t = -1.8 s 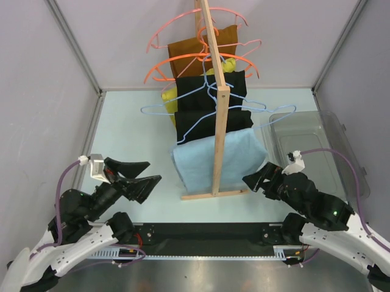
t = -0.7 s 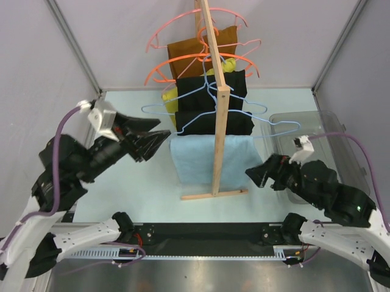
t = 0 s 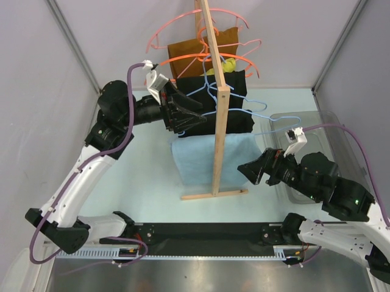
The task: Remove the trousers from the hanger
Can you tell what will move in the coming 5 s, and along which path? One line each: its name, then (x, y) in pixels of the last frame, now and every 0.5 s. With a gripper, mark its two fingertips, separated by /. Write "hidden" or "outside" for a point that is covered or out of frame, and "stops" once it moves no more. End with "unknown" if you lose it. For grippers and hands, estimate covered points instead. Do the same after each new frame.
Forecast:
light blue trousers: (217, 159) (218, 158) (218, 157) (214, 158) (207, 160) (200, 161) (191, 160) (172, 176) (146, 183) (129, 181) (127, 178)
light blue wire hanger: (230, 120) (229, 118) (227, 116) (223, 116) (217, 117) (208, 114) (192, 111) (165, 130) (130, 139) (104, 141) (98, 138)
robot's left gripper: (201, 105)/(205, 118) (208, 109)/(210, 119) (212, 117)/(212, 117) (208, 117)/(208, 117) (205, 119)/(205, 119) (192, 118)/(192, 118) (176, 113)/(176, 113) (145, 137)/(145, 137) (126, 141)/(126, 141) (99, 143)/(99, 143) (99, 136)/(99, 136)
robot's right gripper: (238, 166)/(255, 164) (240, 166)/(256, 164) (242, 165)/(258, 163) (244, 164)/(259, 163) (244, 164)/(260, 163) (243, 164)/(259, 163) (238, 166)/(255, 163) (223, 183)/(235, 166) (178, 233)/(187, 201) (128, 212)/(143, 186) (115, 211)/(131, 185)

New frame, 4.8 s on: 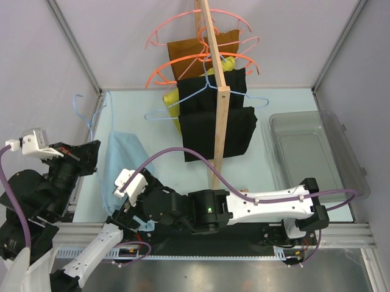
light blue trousers: (128, 181) (126, 173) (124, 165) (122, 162) (121, 161) (121, 160) (124, 160) (127, 161) (131, 164) (131, 159) (128, 146)
light blue wire hanger: (99, 141) (96, 134) (94, 129) (93, 127) (92, 126) (93, 127) (95, 128) (98, 130) (106, 132) (110, 133) (112, 134)
robot's left gripper: (97, 139)/(97, 139) (96, 130)/(96, 130) (93, 126)/(93, 126) (93, 126)/(93, 126) (93, 125)/(93, 125) (91, 124)/(91, 124) (91, 126)/(91, 126) (95, 127)/(95, 127) (100, 127)/(100, 127) (104, 129)/(104, 129) (103, 131)/(103, 131)
robot's right gripper: (119, 211)/(134, 185) (115, 212)/(130, 188) (115, 200)/(132, 179) (120, 197)/(135, 179) (118, 190)/(135, 173) (113, 190)/(132, 172) (117, 180)/(123, 173) (118, 173)/(119, 172) (119, 168)/(121, 166) (118, 159)/(119, 158) (115, 127)/(118, 126)

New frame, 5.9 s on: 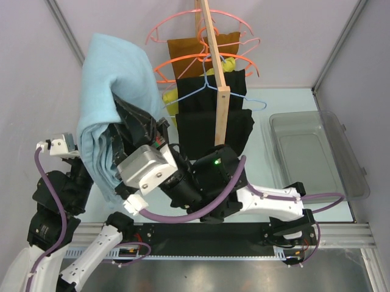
light blue trousers: (119, 109) (155, 64) (224, 55) (274, 77) (320, 111) (339, 147) (316, 156) (303, 155) stops
light blue wire hanger: (114, 137) (121, 140) (127, 139) (128, 138) (129, 138) (127, 136) (126, 136) (124, 135) (126, 134) (118, 140) (111, 150)
robot's left gripper: (109, 139)/(109, 139) (115, 135)/(115, 135) (120, 134)/(120, 134) (124, 133)/(124, 133) (126, 133)/(126, 133) (121, 131)/(121, 131) (120, 131)/(120, 131) (120, 129)/(120, 129) (121, 127)/(121, 127) (109, 133)/(109, 133) (105, 143)/(105, 143)
robot's right gripper: (103, 89)/(106, 86) (147, 24)/(150, 21) outside outside (379, 53)/(381, 54) (372, 121)/(374, 122) (334, 133)/(335, 134) (305, 134)/(308, 135) (286, 140)/(302, 146) (288, 137)/(311, 146) (272, 154)/(296, 160)

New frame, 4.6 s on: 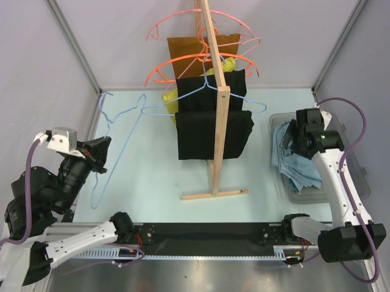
light blue wire hanger: (115, 142) (112, 154) (121, 167) (134, 183) (165, 179) (186, 164) (193, 163) (193, 156) (193, 151) (194, 151) (195, 149)
robot's left gripper: (109, 136)/(109, 136) (106, 146)/(106, 146) (115, 159)/(115, 159) (135, 176)/(135, 176) (165, 167)/(165, 167) (182, 156)/(182, 156) (189, 158)/(189, 158) (188, 147)/(188, 148) (180, 148)/(188, 157) (173, 150)/(179, 155) (170, 146)/(181, 157)
robot's right gripper: (288, 146)/(311, 156) (261, 162)/(285, 164) (249, 170)/(271, 169) (244, 171)/(264, 168) (236, 162)/(253, 159) (230, 152)/(240, 147) (219, 155)/(224, 148) (218, 152)/(218, 152) (222, 148)/(222, 148) stops

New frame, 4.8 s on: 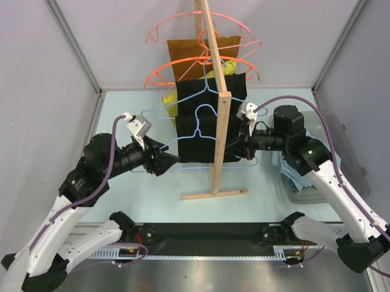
light blue wire hanger: (195, 150) (196, 147) (196, 149) (190, 145) (191, 138) (197, 129) (200, 121) (204, 125) (210, 127) (214, 127) (206, 119)
robot's left gripper: (169, 148)/(180, 158) (176, 142)/(185, 154) (180, 146)/(182, 149) (174, 147)/(174, 147) (170, 146)/(170, 146) (176, 131)/(176, 131) (179, 126)/(179, 126) (184, 128)/(184, 128) (190, 133)/(190, 133) (194, 135)/(194, 135) (184, 132)/(184, 132)
robot's right gripper: (223, 148)/(223, 148) (224, 150)/(224, 150) (224, 151)/(224, 151) (225, 147)/(235, 134) (254, 141)/(274, 133) (263, 154)/(283, 148) (265, 157)/(286, 151) (267, 158)/(288, 152) (268, 160)/(289, 155) (268, 163)/(289, 158) (268, 163)/(289, 159)

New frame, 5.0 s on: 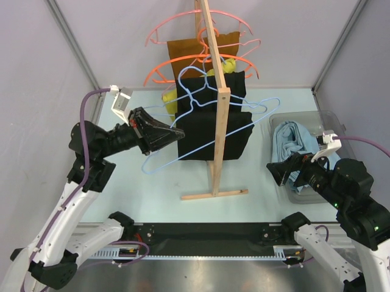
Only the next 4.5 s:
light blue wire hanger: (206, 119) (211, 119) (217, 121) (219, 124) (219, 116) (214, 120) (217, 117) (213, 118) stops
robot's left gripper: (184, 132)/(184, 132) (188, 130)/(188, 130) (196, 132)/(196, 132) (200, 138)/(200, 138) (198, 136)/(201, 142) (175, 125)/(188, 141) (153, 146)/(161, 171) (174, 185)/(173, 207) (179, 184)/(174, 201) (177, 181)/(173, 199)
robot's right gripper: (268, 163)/(289, 159) (268, 163)/(289, 159) (269, 164)/(289, 159) (269, 165)/(290, 160) (265, 170)/(283, 168) (254, 170)/(268, 169) (244, 170)/(255, 170) (236, 178)/(244, 178) (236, 176)/(243, 175) (239, 174)/(249, 177)

